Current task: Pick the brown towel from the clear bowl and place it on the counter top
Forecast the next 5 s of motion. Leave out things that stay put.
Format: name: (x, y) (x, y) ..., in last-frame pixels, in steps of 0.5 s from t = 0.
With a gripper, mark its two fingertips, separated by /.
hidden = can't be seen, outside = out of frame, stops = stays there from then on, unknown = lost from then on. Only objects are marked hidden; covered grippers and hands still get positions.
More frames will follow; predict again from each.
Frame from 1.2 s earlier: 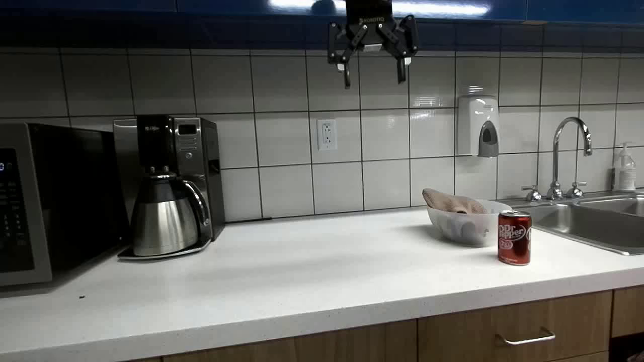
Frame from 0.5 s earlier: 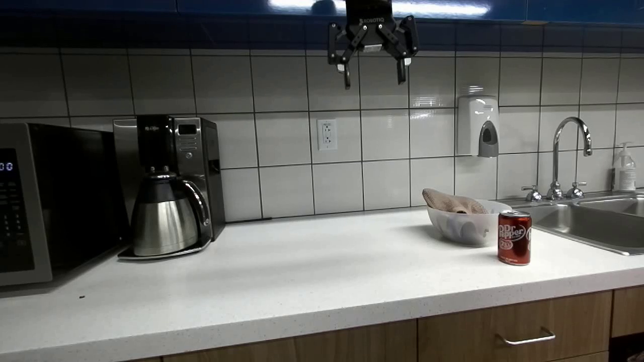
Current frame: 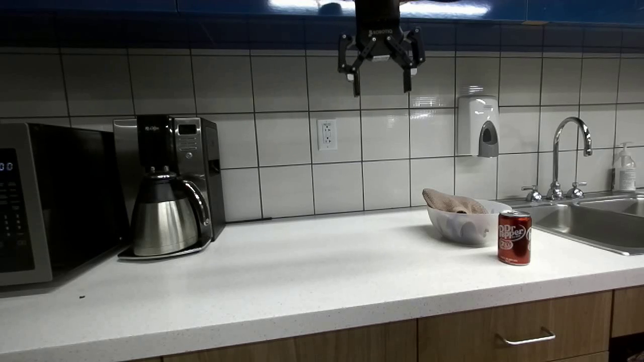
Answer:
gripper: (405, 92)/(359, 96) (426, 107)/(384, 109) (454, 119)/(416, 120) (474, 134)/(438, 136) (482, 157)/(448, 161) (493, 173)/(458, 177) (488, 186)/(455, 190) (481, 199)/(450, 204) (477, 213)/(445, 217) (476, 219)/(449, 222) (464, 218)/(456, 219)

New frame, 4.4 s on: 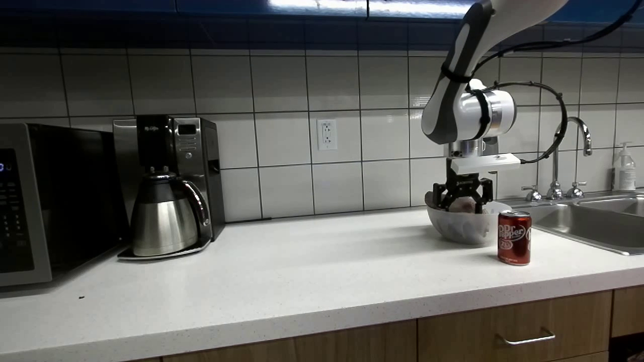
brown towel: (459, 216) (459, 214) (460, 210) (458, 189) (450, 164) (417, 158) (388, 184) (383, 227) (381, 249) (378, 254) (376, 256)
gripper: (478, 218)/(448, 221) (466, 219)/(454, 220) (463, 207)/(461, 207) (463, 175)/(461, 175) (459, 145)/(456, 145) (427, 135)/(425, 135) (395, 164)/(393, 164) (390, 205)/(388, 205) (393, 239)/(390, 239) (404, 234)/(382, 236) (416, 217)/(381, 217)

